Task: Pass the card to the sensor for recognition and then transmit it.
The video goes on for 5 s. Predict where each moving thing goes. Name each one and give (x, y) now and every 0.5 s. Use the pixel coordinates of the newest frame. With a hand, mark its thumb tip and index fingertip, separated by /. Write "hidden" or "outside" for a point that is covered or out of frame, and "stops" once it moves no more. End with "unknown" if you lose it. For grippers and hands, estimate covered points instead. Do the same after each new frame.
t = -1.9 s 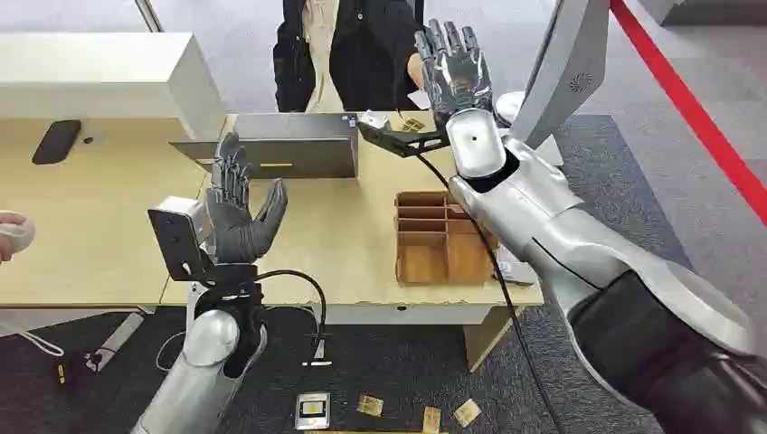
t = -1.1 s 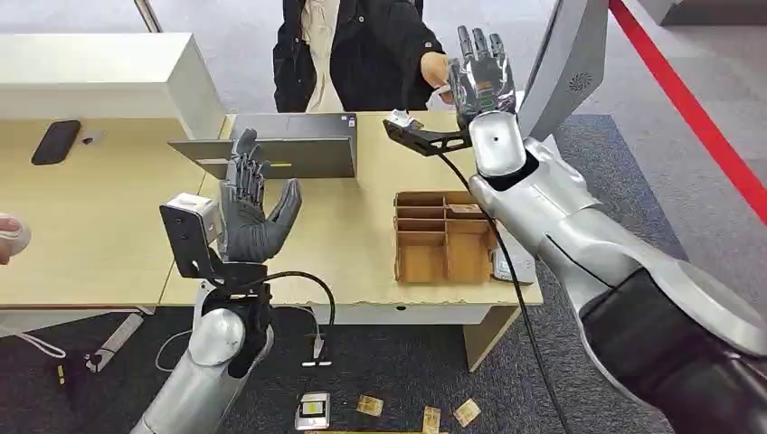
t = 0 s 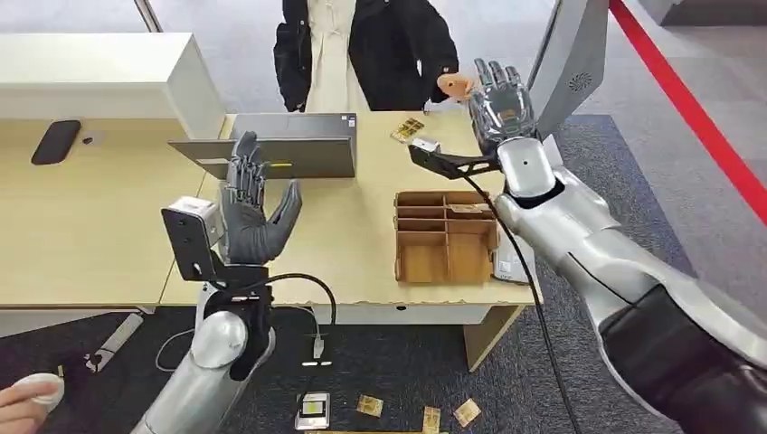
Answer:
white handheld controller: (40, 392) (38, 430) hidden hidden hidden hidden hidden hidden hidden hidden hidden
left robot hand: (295, 182)/(251, 133) (288, 201)/(241, 153) (283, 206)/(237, 159) (285, 207)/(239, 158) (287, 207)/(241, 157) (290, 210)/(247, 158) (293, 211)/(251, 158) (294, 212)/(252, 159) (295, 214)/(253, 162) stops
right robot hand: (477, 108)/(472, 94) (490, 163)/(485, 147) (493, 170)/(488, 155) (507, 188)/(504, 171) (522, 206)/(521, 187) (518, 230)/(519, 211) (504, 243)/(506, 225) (505, 242)/(510, 224) (516, 237)/(524, 221) (518, 242)/(526, 226) (512, 249)/(522, 233)
seated person's right-side hand: (442, 83)/(460, 98) (411, 115)/(429, 131) (405, 119)/(419, 129) stops

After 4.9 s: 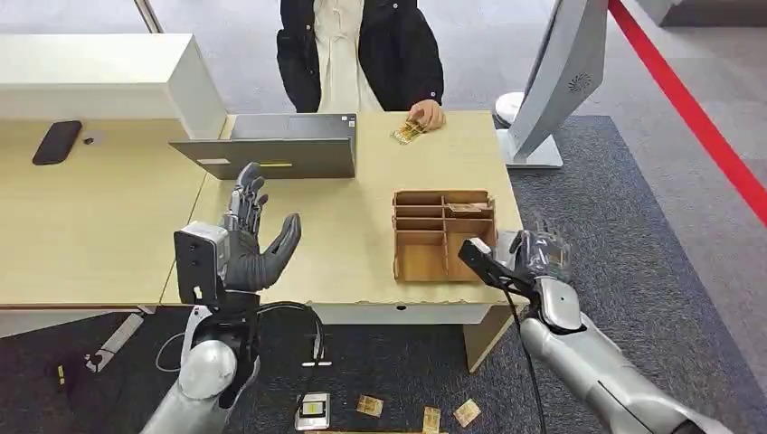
white card: hidden hidden hidden hidden hidden (459, 106) (427, 96) hidden hidden (451, 111) hidden
left robot hand: (296, 215)/(254, 164) (299, 217)/(258, 166) (300, 219)/(260, 167) (297, 217)/(256, 163) (300, 209)/(259, 153) (312, 202)/(274, 145) (328, 200)/(292, 142) (332, 198)/(298, 141) (338, 195)/(305, 137) (345, 198)/(312, 138) (346, 209)/(312, 148)
right robot hand: (513, 248)/(523, 233) (508, 251)/(519, 234) (506, 250)/(518, 234) (516, 215)/(528, 194) (500, 147)/(511, 122) (457, 101)/(466, 76) (428, 102)/(435, 78) (440, 106)/(445, 82) (458, 107)/(462, 79) (462, 106)/(462, 50) (454, 140)/(453, 73)
seated person's right-side hand: (410, 116)/(417, 126) (409, 116)/(416, 126) (409, 116)/(417, 126) (409, 116)/(416, 126) (410, 87)/(424, 100) (407, 66)/(428, 86) (406, 90)/(426, 110) (419, 110)/(440, 122) (436, 107)/(453, 117) (424, 94)/(439, 99) (396, 98)/(413, 104)

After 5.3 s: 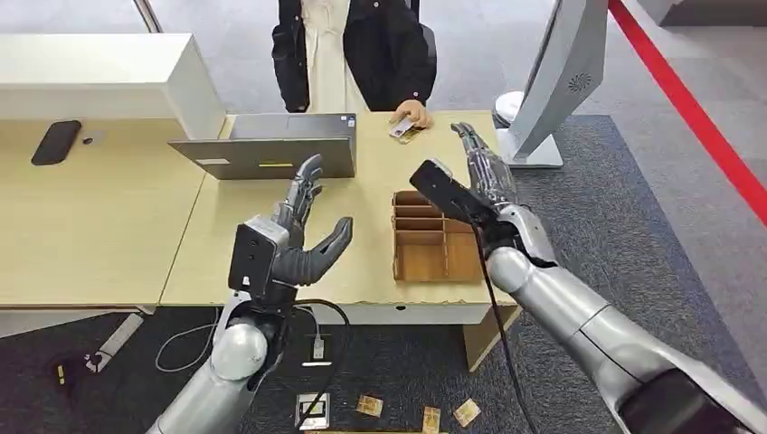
white handheld controller: hidden hidden hidden (12, 379) (16, 392) (20, 408) (25, 409) (25, 405) (25, 401) (25, 394) (23, 382)
right robot hand: (455, 183)/(454, 125) (443, 198)/(435, 147) (434, 208)/(421, 162) (429, 211)/(415, 167) (443, 209)/(435, 164) (454, 209)/(448, 164) (465, 207)/(460, 162) (468, 207)/(464, 162) (471, 206)/(468, 162) stops
operator's left hand: outside outside outside (26, 368)/(16, 390) (32, 384)/(18, 409) (38, 399)/(23, 424) (44, 402)/(29, 426) (44, 398)/(29, 422) (43, 394)/(30, 418) (43, 387)/(29, 411) (41, 375)/(28, 398)

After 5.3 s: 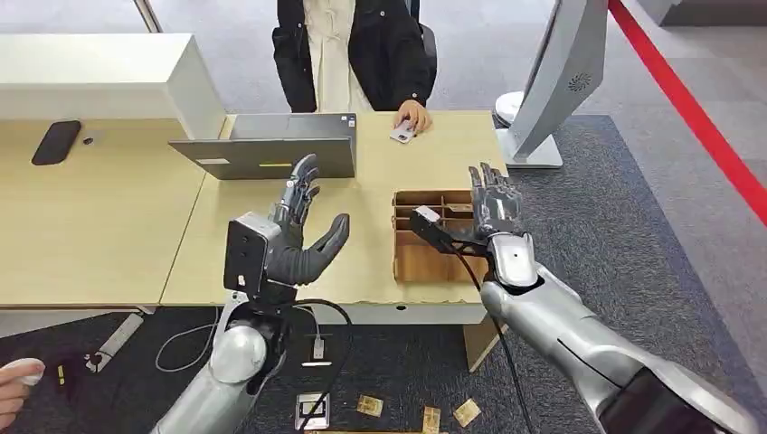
white handheld controller: (23, 374) (25, 375) (28, 375) (34, 380) (46, 382) (58, 392) (66, 402) (65, 399) (62, 394) (52, 378) (12, 338)
right robot hand: (475, 209)/(471, 167) (466, 208)/(460, 164) (457, 207)/(449, 161) (452, 207)/(447, 175) (454, 208)/(449, 173) (460, 209)/(454, 166) (470, 207)/(465, 163) (477, 207)/(473, 165) (475, 207)/(472, 183) (475, 204)/(471, 183) (475, 197)/(472, 175)
operator's left hand: (41, 368)/(28, 390) (43, 369)/(31, 391) (44, 370)/(35, 392) (53, 376)/(41, 397) (65, 378)/(51, 399) (77, 388)/(62, 410) (85, 398)/(68, 421) (81, 398)/(67, 418) (78, 392)/(65, 412) (69, 377)/(57, 398) (24, 337)/(17, 361)

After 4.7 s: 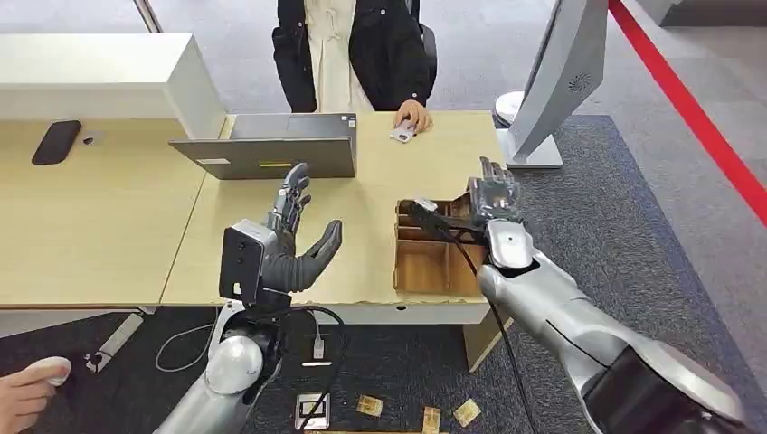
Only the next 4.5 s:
brown card: (469, 204) (469, 182) (467, 148) (453, 124) (441, 101) (454, 109) (445, 116) (428, 119) (411, 123) (400, 125)
white handheld controller: (48, 372) (12, 338) hidden hidden hidden (2, 192) hidden hidden hidden hidden
left robot hand: (338, 222)/(304, 164) (343, 221)/(312, 163) (354, 221)/(326, 161) (365, 220)/(339, 158) (375, 215)/(350, 154) (380, 218)/(355, 157) (378, 220)/(351, 159) (359, 222)/(328, 162) (339, 224)/(304, 166) (327, 225)/(290, 168)
right robot hand: (475, 203)/(471, 182) (476, 177)/(476, 155) (472, 139)/(475, 117) (456, 115)/(459, 93) (445, 91)/(446, 64) (459, 100)/(464, 71) (460, 111)/(470, 81) (442, 156)/(470, 114) (423, 201)/(470, 147) (412, 228)/(470, 167)
seated person's right-side hand: (395, 125)/(409, 127) (395, 125)/(408, 127) (396, 101)/(413, 110) (399, 60)/(424, 82) (409, 86)/(430, 109) (439, 99)/(452, 116) (440, 100)/(451, 116) (421, 107)/(433, 122) (402, 114)/(416, 127) (391, 119)/(405, 131)
operator's left hand: (65, 370)/(54, 392) (24, 337)/(17, 361) outside outside outside outside outside outside outside outside

